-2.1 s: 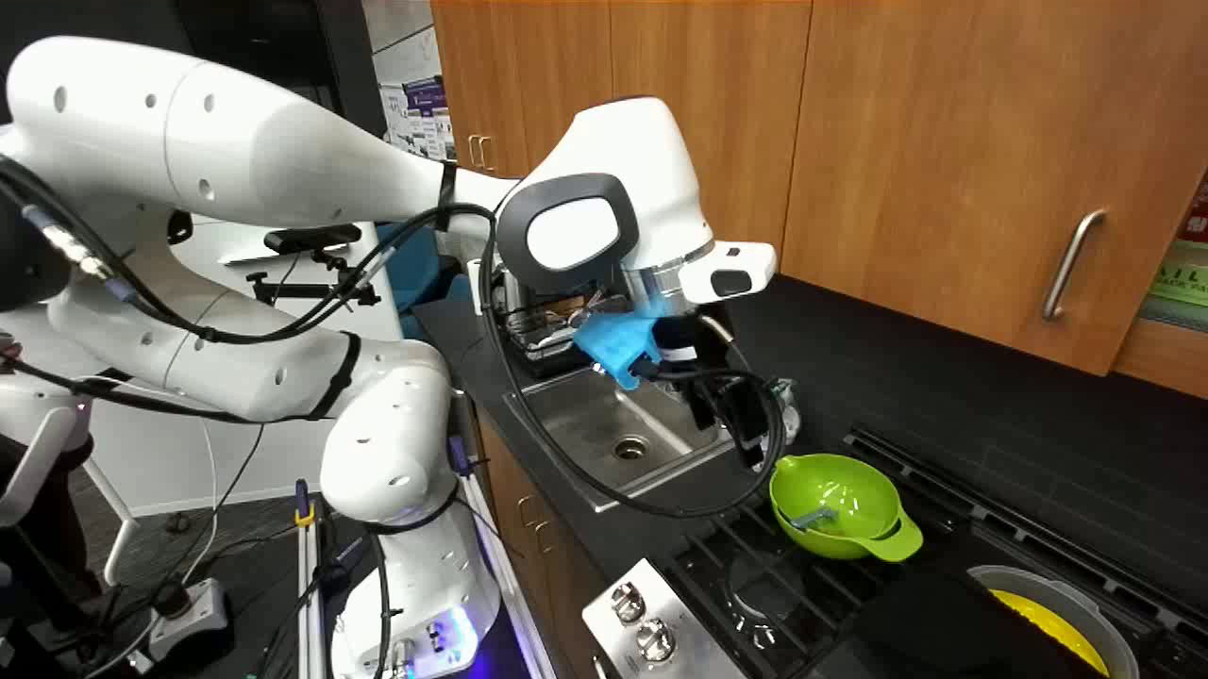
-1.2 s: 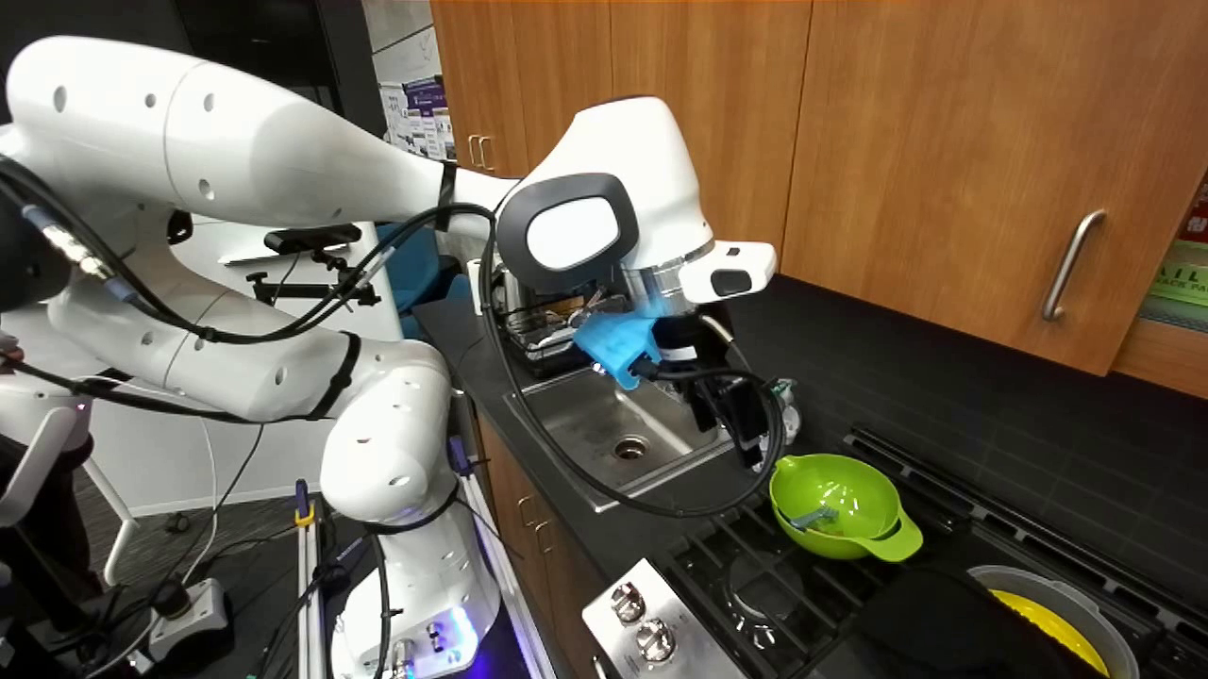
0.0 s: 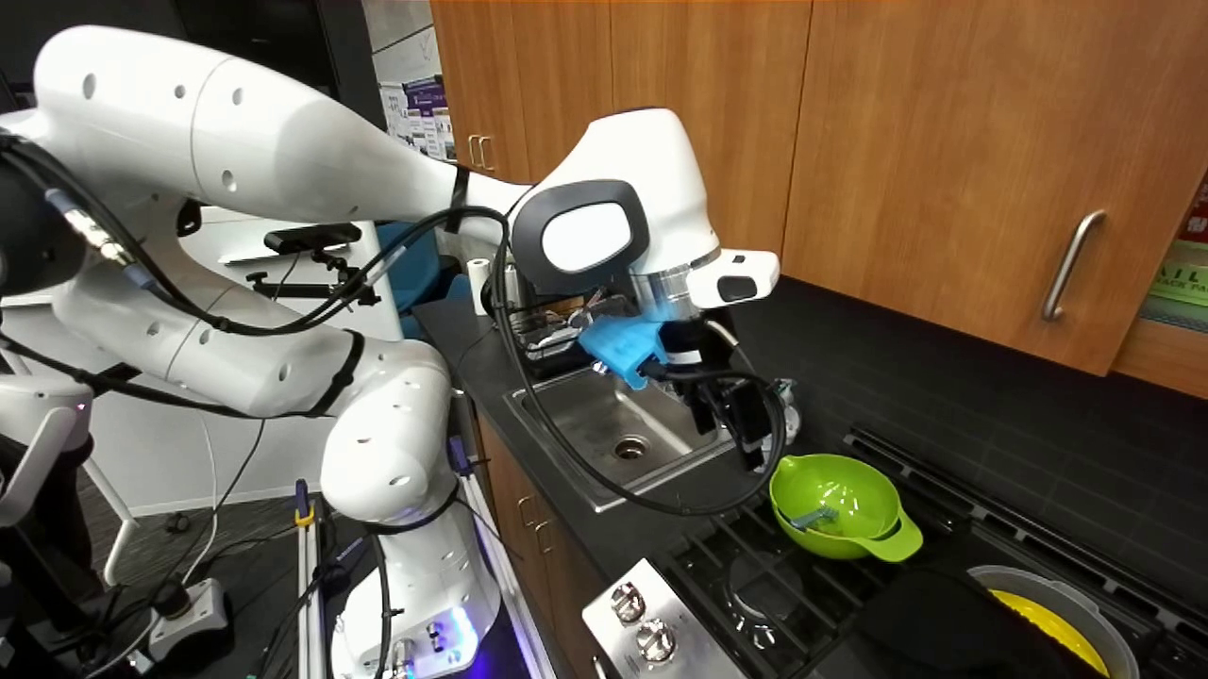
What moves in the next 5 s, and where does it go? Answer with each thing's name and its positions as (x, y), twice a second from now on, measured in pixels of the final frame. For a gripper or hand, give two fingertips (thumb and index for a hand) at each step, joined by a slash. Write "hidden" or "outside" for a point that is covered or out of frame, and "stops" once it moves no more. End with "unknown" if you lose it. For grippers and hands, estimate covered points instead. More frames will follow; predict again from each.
gripper: (755, 465)/(710, 433) (754, 477)/(711, 441) (741, 464)/(697, 428) (724, 423)/(677, 397) (715, 410)/(667, 391) (716, 414)/(667, 397) (713, 423)/(665, 405) (721, 446)/(675, 426) (745, 496)/(701, 468) (751, 509)/(710, 479) (753, 518)/(716, 486)

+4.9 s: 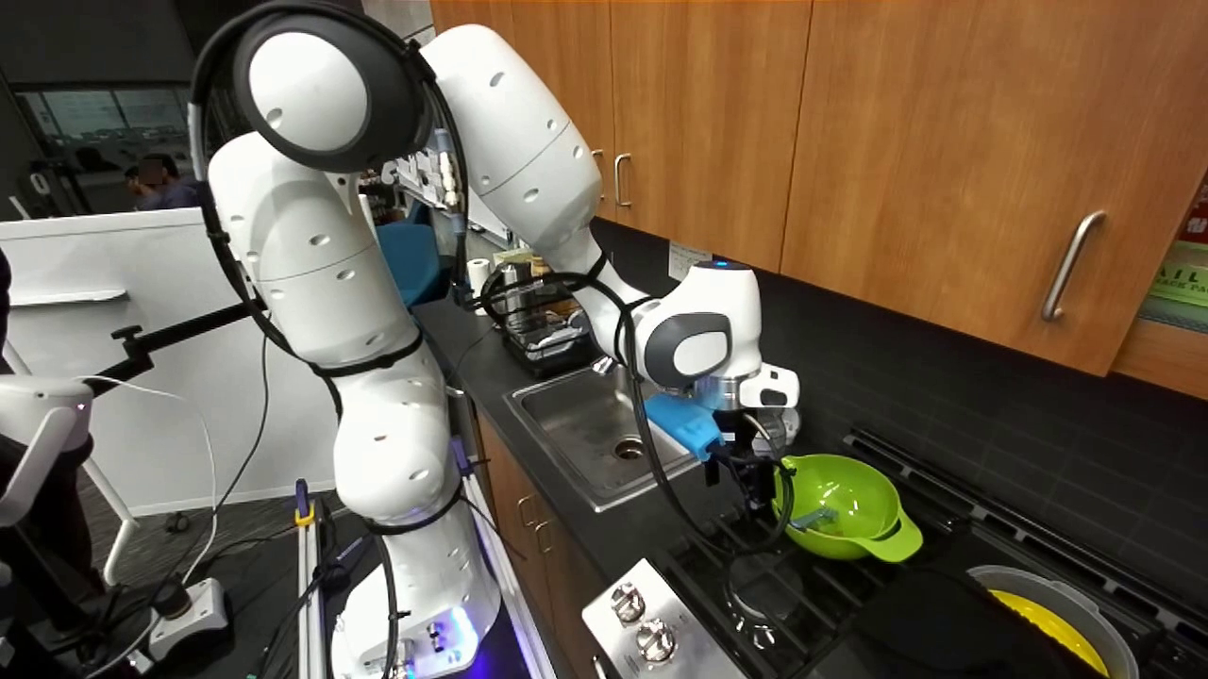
hand on the left: outside outside outside (8, 313)/(25, 321) (34, 317)/(69, 324) (33, 310)/(72, 316) (22, 299)/(60, 305) outside outside outside outside
hand on the right: outside outside outside outside outside outside (68, 336)/(83, 360) (133, 376)/(149, 395) (221, 431)/(238, 443) outside outside
gripper: (753, 516)/(714, 485) (758, 519)/(722, 486) (779, 515)/(741, 485) (804, 515)/(765, 485) (844, 483)/(798, 459) (902, 466)/(848, 444) (889, 482)/(841, 455) (853, 475)/(811, 444) (763, 454)/(738, 420) (705, 493)/(706, 445) (701, 488)/(702, 441)

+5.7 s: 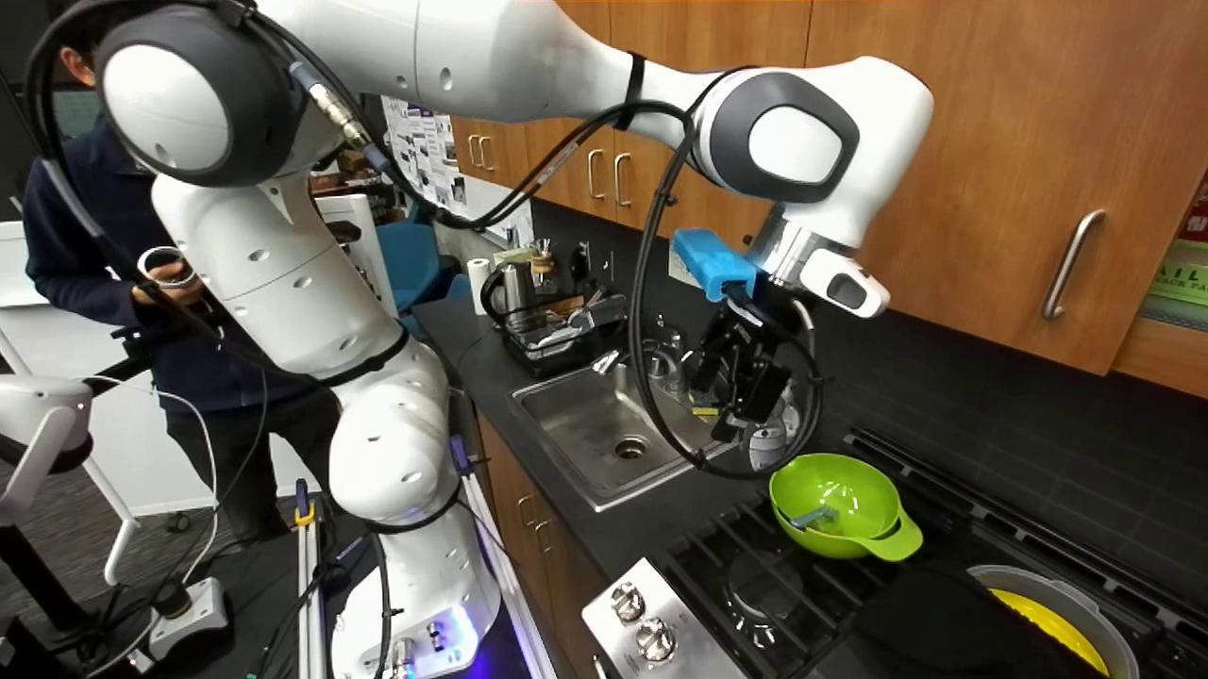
hand on the left: (177, 268)/(200, 287) (169, 296)/(187, 311) (162, 317)/(177, 328) outside (163, 317)/(177, 328) (146, 317)/(165, 331) (156, 322)/(177, 340) (183, 329)/(208, 342) (179, 326)/(206, 342) (151, 327)/(182, 348) (132, 340)/(171, 358)
gripper: (720, 439)/(699, 393) (696, 461)/(669, 400) (707, 470)/(663, 415) (724, 454)/(675, 407) (739, 451)/(687, 409) (739, 452)/(687, 410) (737, 457)/(687, 413) (745, 457)/(693, 419) (778, 462)/(720, 435) (805, 462)/(742, 438) (805, 467)/(742, 443)

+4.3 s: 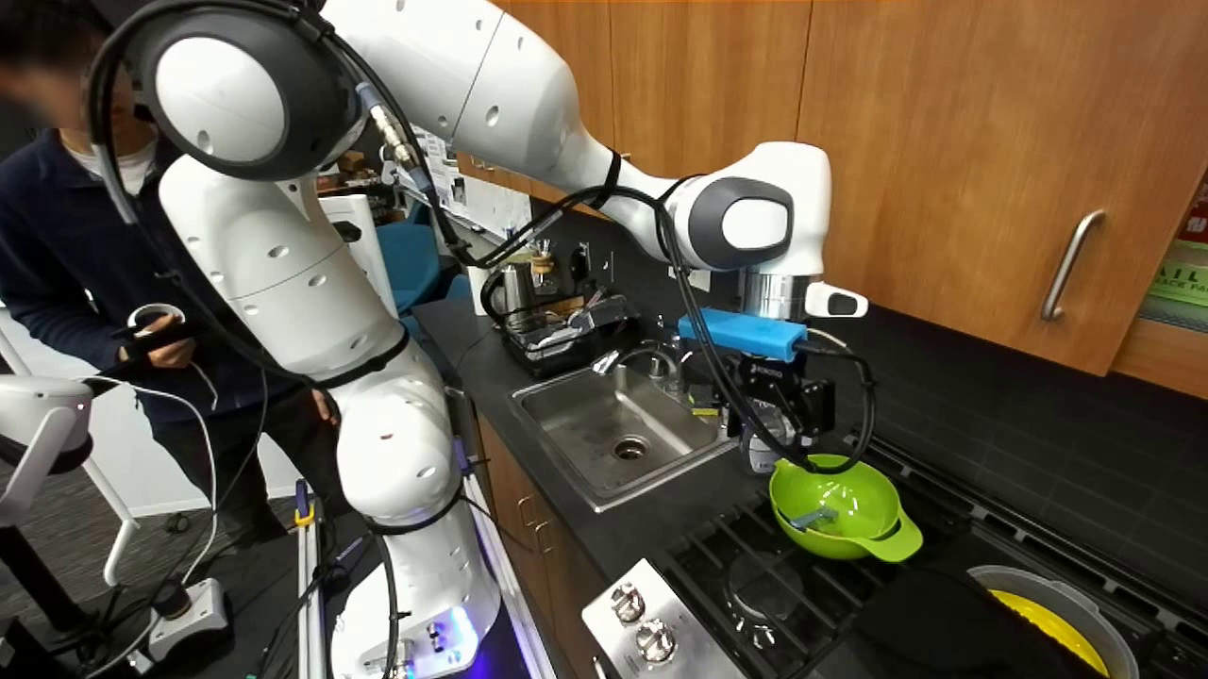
hand on the left: (166, 321)/(193, 345) (126, 338)/(164, 354) (143, 345)/(185, 368) (140, 342)/(184, 366) (133, 345)/(175, 365) (114, 358)/(153, 373) (115, 335)/(146, 352) (116, 312)/(139, 331) (118, 309)/(137, 328) (119, 322)/(138, 341) (121, 336)/(139, 355)
gripper: (798, 461)/(737, 437) (805, 467)/(742, 443) (805, 467)/(742, 443) (805, 467)/(742, 443) (818, 459)/(755, 437) (831, 473)/(771, 448) (828, 473)/(771, 448) (820, 490)/(765, 461) (820, 495)/(765, 465) (812, 491)/(759, 462) (810, 498)/(758, 468)

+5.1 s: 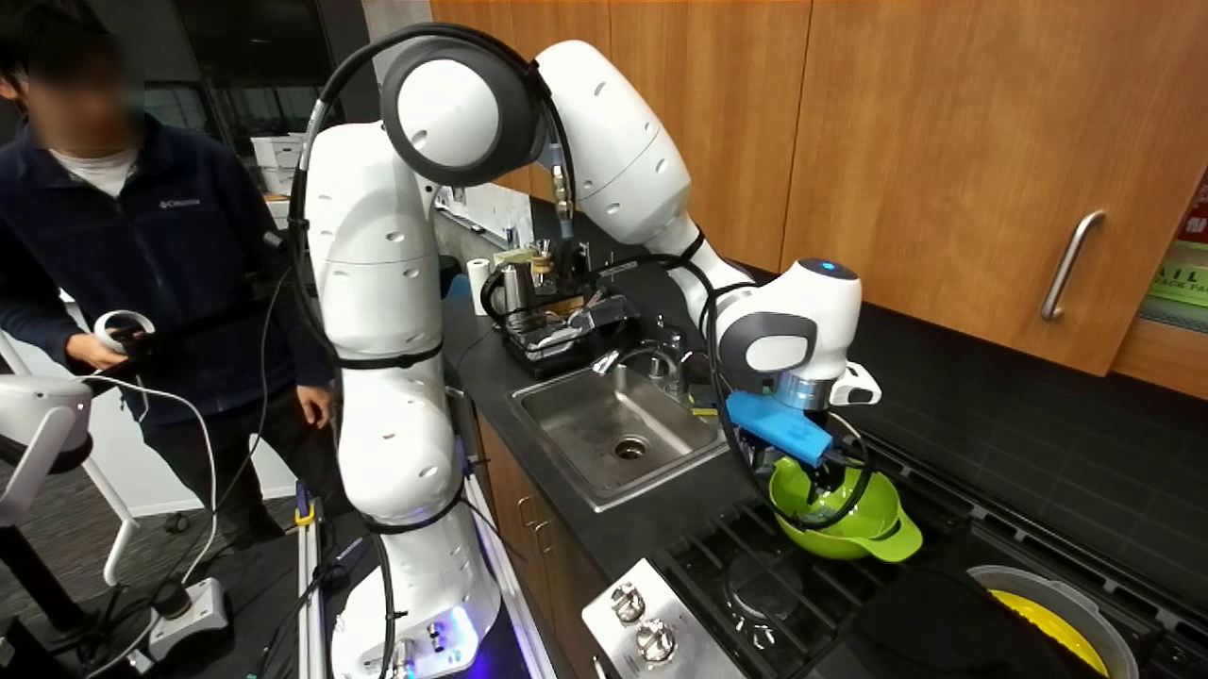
blue plastic utensil: (812, 519) (812, 519) (812, 519) (812, 519) (815, 521) (819, 522) (824, 521) (831, 521) (834, 521) stops
hand on the left: (121, 338)/(140, 356) (112, 345)/(131, 365) (103, 353)/(122, 373) (95, 360)/(114, 381) (102, 356)/(119, 373) (109, 351)/(124, 366) (112, 348)/(125, 366) (113, 347)/(125, 366) (113, 343)/(125, 362) (119, 332)/(130, 353) (126, 319)/(142, 340)
gripper: (810, 499)/(759, 469) (817, 512)/(766, 481) (827, 519)/(775, 488) (832, 531)/(779, 499) (840, 554)/(787, 519) (837, 552)/(798, 526) (839, 552)/(798, 526) (830, 546)/(808, 532) (823, 540)/(819, 538) (831, 542)/(827, 540) (835, 536)/(832, 534)

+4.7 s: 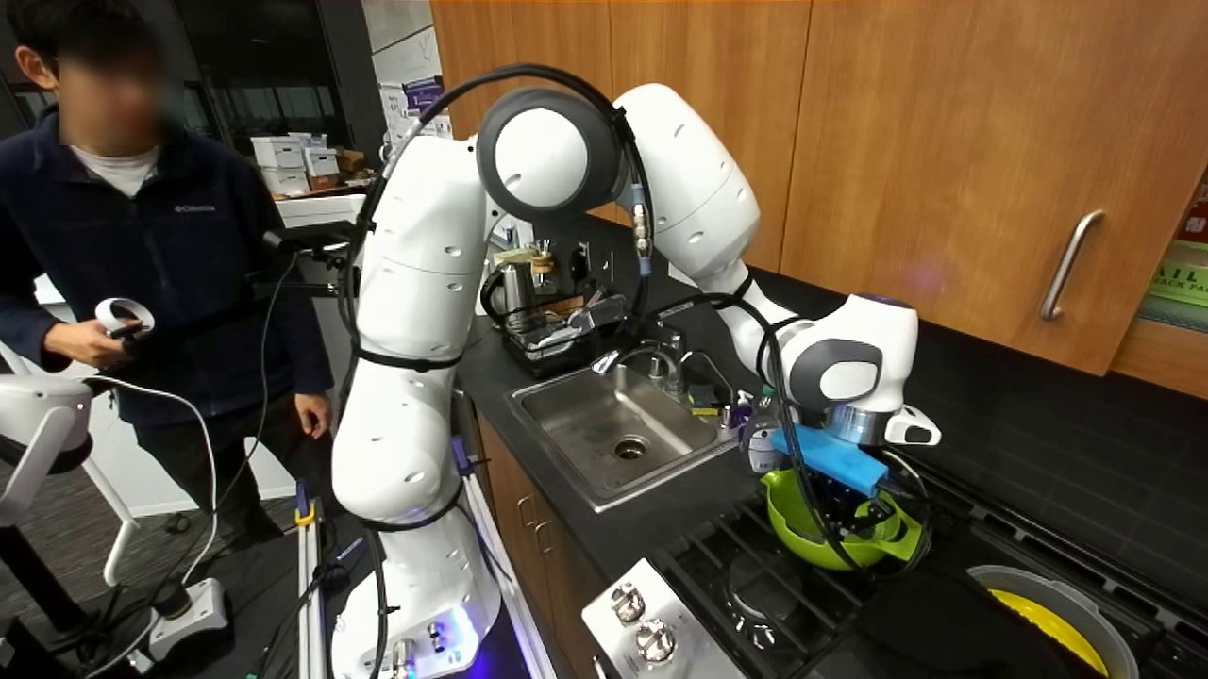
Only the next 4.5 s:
blue plastic utensil: (840, 524) (845, 515) hidden hidden hidden (758, 419) (755, 419) (763, 425) (808, 453) (813, 472)
hand on the left: (125, 324)/(136, 347) (128, 314)/(147, 335) (94, 318)/(111, 337) (57, 324)/(72, 341) (33, 328)/(47, 342) (40, 326)/(53, 341) (32, 326)/(23, 349) (20, 325)/(1, 353) (8, 317)/(0, 341) (43, 312)/(21, 341)
gripper: (835, 543)/(832, 541) (833, 524)/(830, 522) (818, 496)/(815, 494) (793, 475)/(790, 474) (777, 478)/(774, 477) (736, 463)/(733, 462) (718, 417)/(715, 416) (749, 422)/(747, 420) (777, 457)/(776, 454) (792, 476)/(792, 473)

